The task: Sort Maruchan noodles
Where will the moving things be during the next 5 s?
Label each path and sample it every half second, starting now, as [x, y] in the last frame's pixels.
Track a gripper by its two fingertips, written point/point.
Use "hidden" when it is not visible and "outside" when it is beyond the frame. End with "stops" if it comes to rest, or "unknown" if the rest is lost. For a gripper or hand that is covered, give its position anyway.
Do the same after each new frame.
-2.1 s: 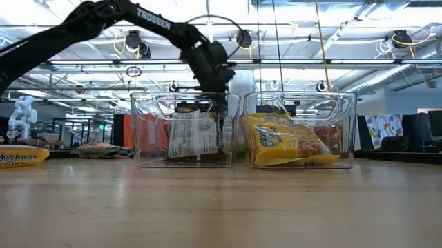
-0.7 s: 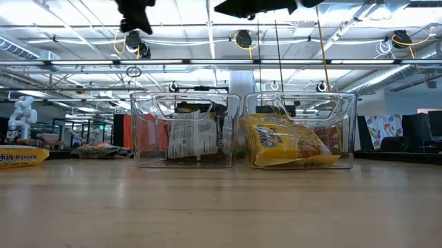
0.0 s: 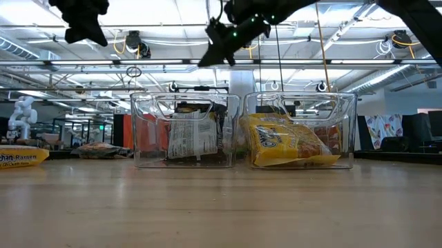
robot's right gripper: [198, 65]/[198, 65] [219, 113]/[219, 113] [223, 129]/[223, 129] [224, 130]/[226, 131] [228, 134]/[232, 136] [234, 138]/[238, 138] [231, 139]/[235, 140] [231, 147]/[235, 147] [232, 146]/[232, 146] [231, 135]/[231, 135] [238, 121]/[238, 121]

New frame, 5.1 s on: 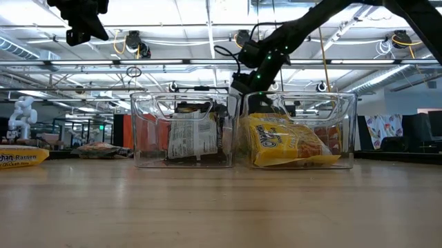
robot's left gripper: [108, 39]/[108, 39] [108, 39]/[108, 39] [127, 39]/[127, 39] [186, 65]/[186, 64] [230, 73]/[230, 73] [227, 109]/[227, 109] [235, 116]/[235, 115] [234, 122]/[234, 122] [234, 131]/[234, 131] [234, 131]/[234, 131] [220, 131]/[221, 131]
robot's right gripper: [239, 119]/[239, 119] [250, 122]/[250, 122] [253, 118]/[253, 118] [254, 118]/[254, 118] [254, 118]/[254, 118] [254, 118]/[254, 118] [254, 118]/[254, 118] [253, 118]/[253, 118] [247, 112]/[247, 112] [246, 104]/[246, 104] [250, 101]/[250, 101]

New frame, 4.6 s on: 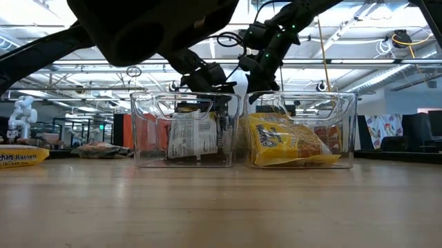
robot's left gripper: [233, 131]/[233, 131] [212, 127]/[212, 127] [186, 91]/[186, 91] [165, 20]/[165, 20] outside outside outside outside outside outside [29, 8]/[28, 7]
robot's right gripper: [246, 104]/[246, 104] [251, 101]/[251, 101] [258, 75]/[258, 75] [270, 35]/[270, 35] [265, 11]/[265, 11] outside outside outside outside outside outside

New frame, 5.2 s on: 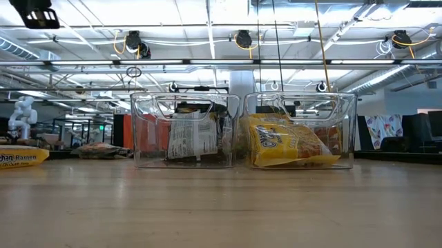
robot's left gripper: [21, 13]/[21, 13] outside outside outside outside outside outside outside outside outside outside

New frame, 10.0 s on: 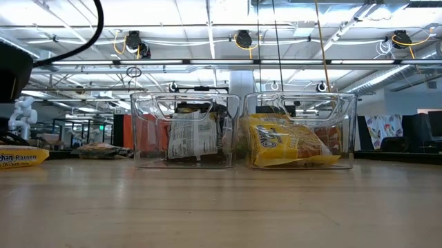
black Maruchan noodle packet: hidden hidden hidden [27, 92] [134, 62] [162, 71] [190, 80] [206, 107] [207, 121] [198, 132] [193, 134]
robot's left gripper: outside outside outside [42, 73]/[42, 73] outside outside [202, 21]/[202, 21] [207, 67]/[207, 67] [211, 84]/[211, 84] [190, 108]/[190, 108] [187, 112]/[187, 112]

